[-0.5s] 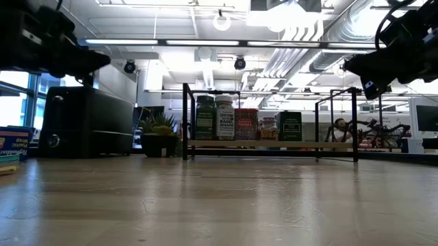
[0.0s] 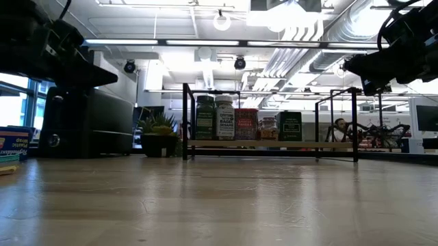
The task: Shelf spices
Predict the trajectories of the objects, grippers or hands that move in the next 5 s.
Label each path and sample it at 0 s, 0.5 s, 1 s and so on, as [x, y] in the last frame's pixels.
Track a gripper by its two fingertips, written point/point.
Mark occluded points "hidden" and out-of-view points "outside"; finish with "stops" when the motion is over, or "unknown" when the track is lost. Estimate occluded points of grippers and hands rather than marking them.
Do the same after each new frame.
robot's left gripper: [117, 80]/[117, 80] [116, 73]/[116, 73] [107, 54]/[107, 54] [108, 54]/[108, 54] [109, 56]/[109, 56] stops

